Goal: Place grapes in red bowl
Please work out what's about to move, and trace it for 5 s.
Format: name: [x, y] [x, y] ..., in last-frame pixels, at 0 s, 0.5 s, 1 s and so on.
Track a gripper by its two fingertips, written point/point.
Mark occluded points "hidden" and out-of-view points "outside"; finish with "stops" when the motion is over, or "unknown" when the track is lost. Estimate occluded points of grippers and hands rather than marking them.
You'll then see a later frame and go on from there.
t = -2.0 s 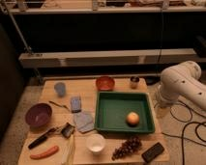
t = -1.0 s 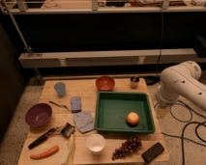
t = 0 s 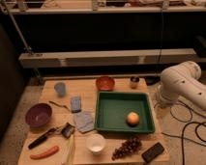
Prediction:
robot's right gripper: [158, 116]/[153, 97] [157, 119]/[150, 100] [153, 141]/[140, 119] [145, 156]/[129, 135] [144, 156]/[127, 135] [135, 154]/[117, 135] [134, 153]/[117, 135] [136, 154]/[120, 136] [136, 155]/[121, 136] [134, 155]/[119, 137] [133, 156]/[119, 138]

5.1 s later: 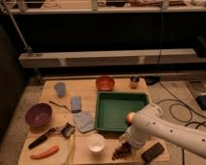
bunch of purple grapes: [127, 148] [127, 148] [127, 148] [127, 148] [127, 148] [127, 148] [126, 149] [126, 149] [127, 150] [130, 146] [138, 131]
robot's right gripper: [133, 156]/[119, 139] [133, 157]/[119, 139] [134, 158]/[120, 140] [134, 157]/[121, 140] [133, 156]/[120, 139] [133, 155]/[120, 138] [129, 151]/[123, 143] [126, 148]/[125, 147] [126, 148]/[125, 147] [131, 143]/[129, 141] [142, 128]/[140, 127]

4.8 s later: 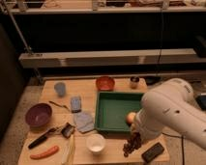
bunch of purple grapes: [134, 142] [144, 114] [135, 95] [125, 81] [119, 76] [117, 73] [114, 73] [110, 72] [108, 74] [107, 78] [107, 81]
robot's right gripper: [137, 136]/[136, 134] [146, 108]/[144, 106] [138, 89]/[137, 87] [126, 76]/[125, 75] [122, 68]/[121, 66] [120, 69]/[119, 68] [116, 71]/[115, 70] [112, 69]/[111, 68] [109, 71]/[108, 70] [110, 78]/[108, 75] [113, 82]/[103, 72]

